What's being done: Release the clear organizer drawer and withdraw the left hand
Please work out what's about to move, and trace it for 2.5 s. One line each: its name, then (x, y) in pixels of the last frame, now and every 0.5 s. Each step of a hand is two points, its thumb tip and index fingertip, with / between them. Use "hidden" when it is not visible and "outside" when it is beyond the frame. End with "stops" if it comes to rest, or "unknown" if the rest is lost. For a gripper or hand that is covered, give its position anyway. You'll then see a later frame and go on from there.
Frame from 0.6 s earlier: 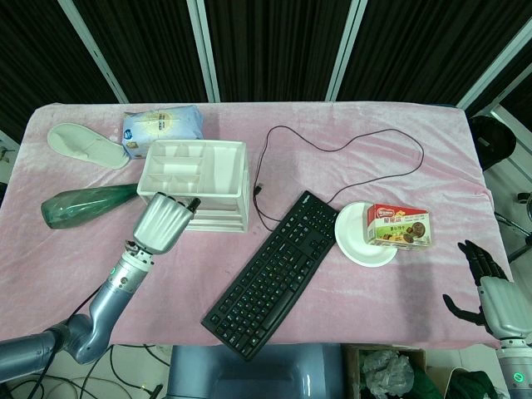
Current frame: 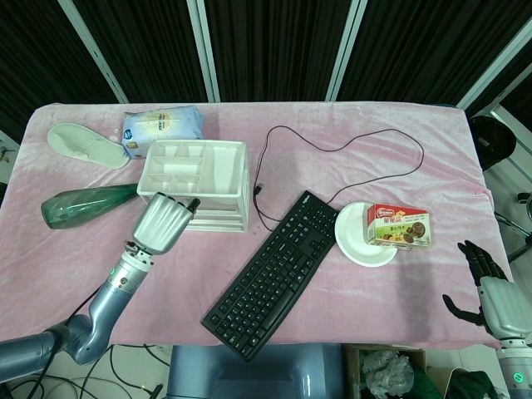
left robot hand: (183, 223)/(197, 200) (183, 224)/(198, 201) (180, 224)/(195, 202) (177, 223)/(190, 202) (171, 224)/(183, 203) (157, 234)/(163, 213)

